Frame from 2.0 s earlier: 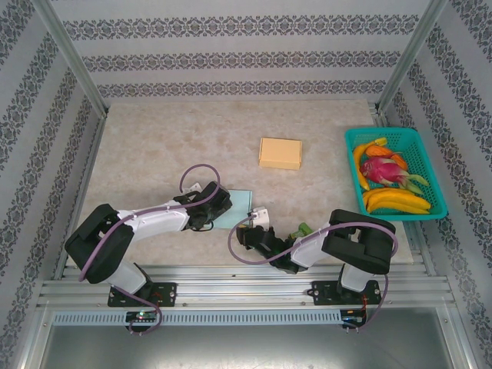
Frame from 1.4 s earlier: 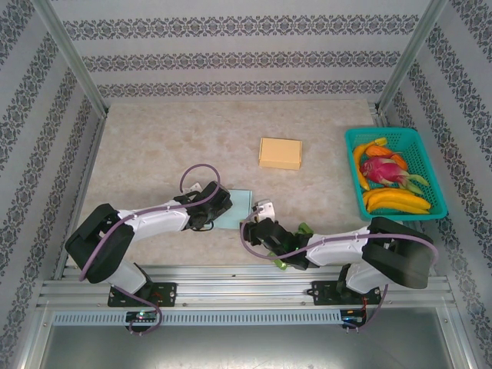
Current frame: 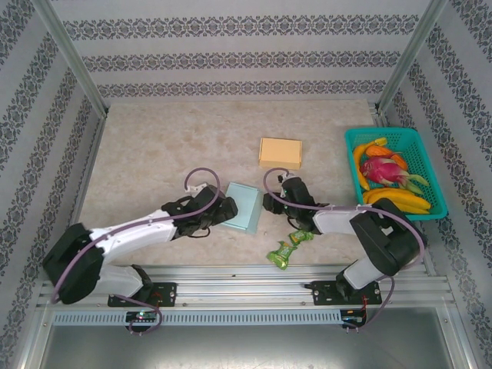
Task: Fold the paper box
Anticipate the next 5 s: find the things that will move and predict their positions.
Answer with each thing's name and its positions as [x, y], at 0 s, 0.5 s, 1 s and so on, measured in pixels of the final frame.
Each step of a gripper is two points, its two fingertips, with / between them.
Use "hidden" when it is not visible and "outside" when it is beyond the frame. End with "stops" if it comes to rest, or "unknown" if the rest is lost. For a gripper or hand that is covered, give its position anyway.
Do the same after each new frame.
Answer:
robot's left gripper: [206, 218]/[231, 209] [209, 203]/[234, 199] [225, 194]/[247, 192] [234, 194]/[255, 194] [238, 194]/[259, 193] [225, 201]/[248, 197] [213, 215]/[236, 211] [219, 218]/[241, 216] [226, 224]/[248, 223] [232, 223]/[254, 221] [227, 220]/[251, 218]
robot's right gripper: [266, 198]/[274, 199] [268, 196]/[269, 196] [264, 201]/[266, 201] [264, 200]/[265, 201] [264, 199]/[266, 200] [271, 199]/[273, 199] [274, 224]/[276, 224] [274, 235]/[274, 235] [266, 233]/[266, 233] [260, 231]/[260, 231] [260, 229]/[260, 229]

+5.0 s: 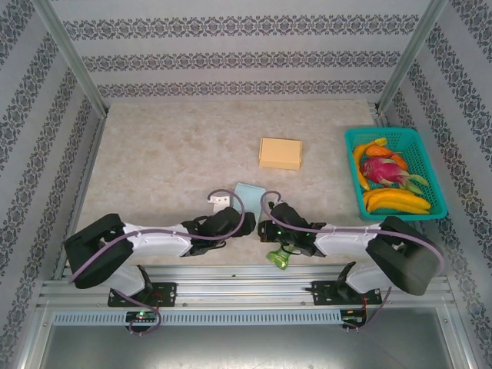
light blue paper box: [248, 207] [247, 208] [246, 207] [247, 205] [248, 203] [248, 205] [248, 210] [242, 209] [231, 190] [226, 171] [224, 163]
robot's left gripper: [227, 220]/[250, 218] [208, 219]/[232, 214] [222, 231]/[243, 224] [231, 228]/[251, 221] [230, 225]/[249, 217] [226, 220]/[245, 211] [224, 218]/[241, 210] [217, 209]/[232, 203] [206, 189]/[221, 183] [204, 172]/[218, 165] [205, 154]/[218, 147]
robot's right gripper: [260, 229]/[260, 229] [272, 206]/[288, 204] [255, 185]/[270, 180] [248, 185]/[260, 181] [247, 187]/[257, 183] [252, 193]/[262, 189] [255, 199]/[264, 197] [253, 203]/[262, 200] [242, 186]/[251, 184] [235, 165]/[245, 163] [235, 148]/[244, 147]

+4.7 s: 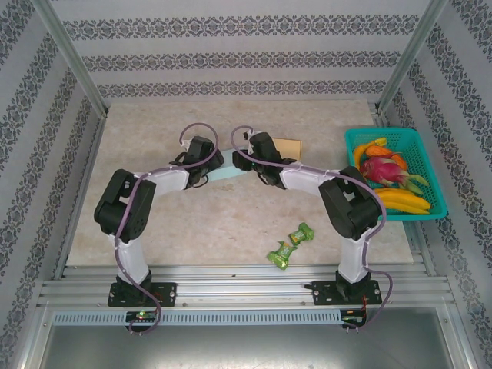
robot's left gripper: [204, 164]/[218, 157] [205, 151]/[219, 145] [203, 150]/[221, 143] [201, 152]/[221, 144] [192, 156]/[215, 148] [186, 172]/[209, 167] [185, 173]/[208, 170] [179, 167]/[202, 164] [170, 168]/[194, 163] [155, 179]/[177, 168] [139, 189]/[160, 173]
robot's right gripper: [235, 156]/[244, 155] [235, 147]/[244, 147] [234, 147]/[243, 147] [239, 152]/[250, 151] [248, 158]/[264, 156] [258, 169]/[283, 164] [318, 165]/[348, 167] [328, 165]/[355, 170] [323, 163]/[351, 165] stops

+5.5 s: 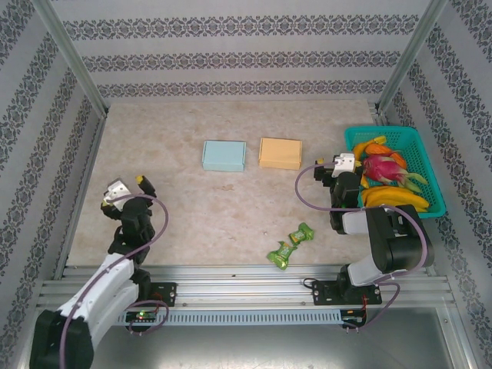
robot's left gripper: [111, 195]/[137, 179] [113, 190]/[139, 179] [122, 180]/[150, 174] [138, 177]/[165, 176] [147, 171]/[173, 172] stops

